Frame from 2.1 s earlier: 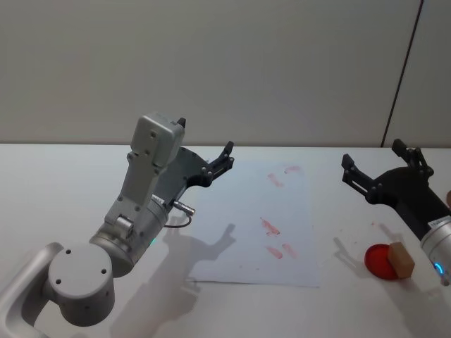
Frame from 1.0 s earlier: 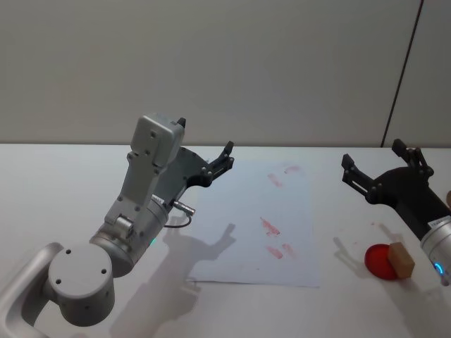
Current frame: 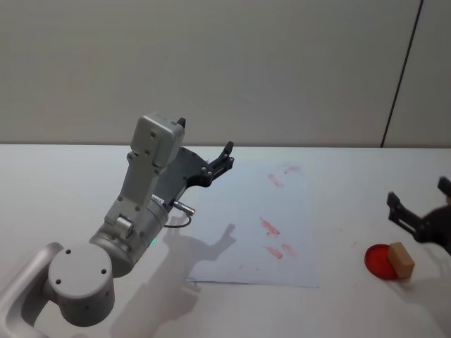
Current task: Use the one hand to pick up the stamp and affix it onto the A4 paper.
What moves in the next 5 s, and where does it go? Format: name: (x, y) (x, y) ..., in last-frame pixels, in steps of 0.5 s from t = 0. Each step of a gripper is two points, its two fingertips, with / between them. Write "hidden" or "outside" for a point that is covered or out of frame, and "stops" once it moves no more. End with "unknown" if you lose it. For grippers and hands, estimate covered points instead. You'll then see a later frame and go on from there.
wooden stamp: (400, 261) (400, 261) (400, 261) (400, 261) (397, 262) (395, 262) (392, 264) (390, 266) (387, 261) (381, 227) (375, 193)
round red ink pad: (385, 262) (385, 262) (385, 262) (384, 262) (382, 264) (379, 266) (378, 267) (378, 269) (377, 270) (371, 265) (365, 261)
robot's right gripper: (390, 202)/(438, 188) (399, 252)/(444, 236) (389, 267)/(432, 250) (375, 270)/(417, 254) (370, 268)/(407, 254) (377, 264)/(395, 257) (382, 263)/(391, 259) (380, 268)/(389, 264) (376, 279)/(385, 274) (367, 265)/(376, 260) (361, 203)/(370, 198)

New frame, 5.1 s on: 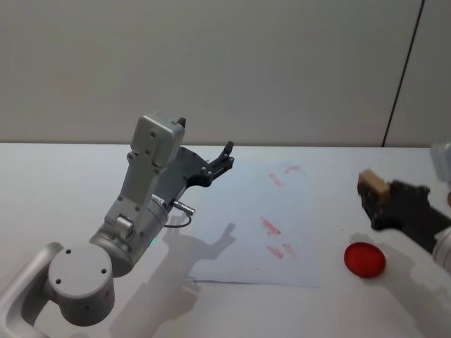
wooden stamp: (373, 187) (348, 169) (302, 189) (281, 219) (259, 250) (250, 259) (251, 253) (254, 209) (292, 184) (334, 197) (362, 215)
robot's right gripper: (361, 190)/(370, 185) (336, 163)/(346, 157) (287, 196)/(295, 189) (247, 244)/(253, 236) (243, 270)/(248, 262) (245, 274)/(250, 265) (243, 265)/(249, 257) (243, 216)/(250, 208) (278, 186)/(285, 180) (324, 202)/(332, 196) (351, 221)/(359, 216)

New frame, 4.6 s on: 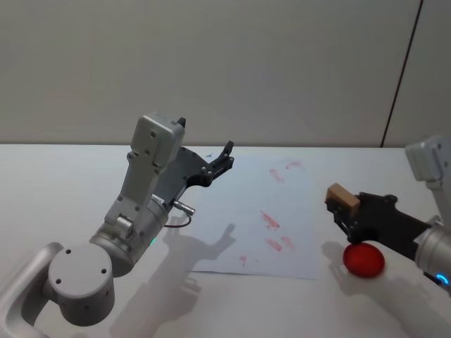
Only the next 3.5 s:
wooden stamp: (342, 201) (366, 218) (378, 233) (380, 245) (377, 248) (373, 252) stops
robot's right gripper: (331, 207)/(339, 201) (355, 223)/(363, 218) (366, 238)/(374, 233) (370, 253)/(378, 248) (366, 253)/(374, 248) (359, 255)/(368, 249) (348, 261)/(373, 244) (342, 257)/(376, 233)

